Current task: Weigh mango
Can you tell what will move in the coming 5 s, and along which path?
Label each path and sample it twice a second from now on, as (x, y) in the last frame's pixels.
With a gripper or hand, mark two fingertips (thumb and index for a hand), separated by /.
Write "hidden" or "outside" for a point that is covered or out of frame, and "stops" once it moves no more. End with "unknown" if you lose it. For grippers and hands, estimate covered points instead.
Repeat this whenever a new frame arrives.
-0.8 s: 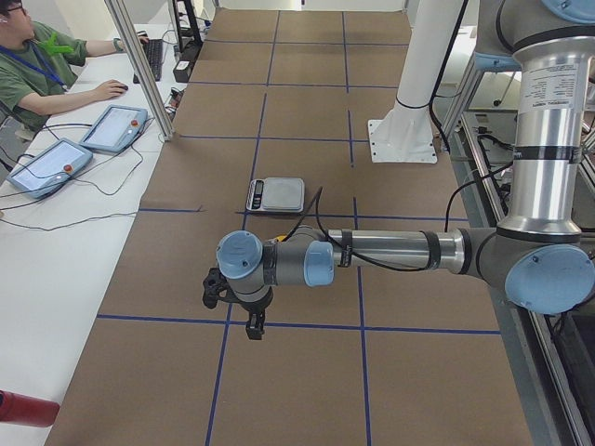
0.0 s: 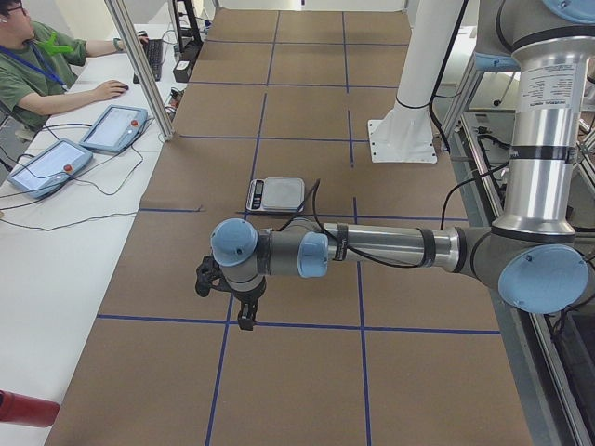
yellow mango: hidden hidden (288, 244) (288, 244) (288, 244) (288, 243) (285, 223) (281, 203) (279, 196) stops
black robot gripper: (245, 330)/(248, 319) (257, 294)/(260, 283) (269, 257)/(271, 247) (277, 252)/(278, 241) (283, 253)/(284, 241) (289, 252)/(290, 240) (285, 232)/(286, 221) (281, 213)/(282, 202) (279, 205)/(279, 194) (276, 199)/(277, 188) (272, 201)/(273, 190)
human hand on the left: (118, 84)/(128, 87) (118, 84)/(128, 87) (118, 84)/(127, 87) (118, 83)/(127, 87) (118, 83)/(127, 87) (117, 82)/(126, 86) (105, 72)/(112, 75) (93, 62)/(97, 65) (64, 63)/(69, 67) (33, 64)/(39, 71) (19, 70)/(26, 77)
human hand on the right: (142, 44)/(150, 39) (142, 44)/(149, 39) (142, 44)/(149, 39) (142, 44)/(149, 39) (142, 44)/(149, 39) (142, 44)/(149, 39) (141, 42)/(148, 37) (140, 41)/(148, 35) (112, 44)/(120, 38) (81, 47)/(90, 40) (50, 73)/(60, 71)

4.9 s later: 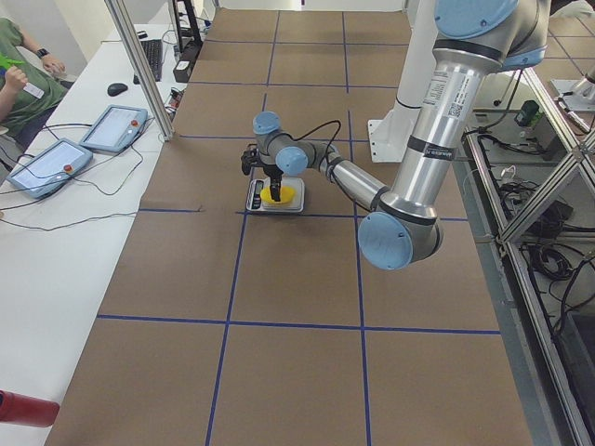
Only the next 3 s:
black robot gripper: (276, 202)/(277, 190) (253, 200)/(255, 190) (235, 249)/(238, 240) (220, 328)/(224, 317) (226, 335)/(229, 324) (231, 343)/(235, 331) (236, 350)/(240, 338)
human hand on the right: (53, 72)/(63, 72) (38, 73)/(48, 70) (29, 73)/(38, 69) (22, 72)/(33, 68) stops

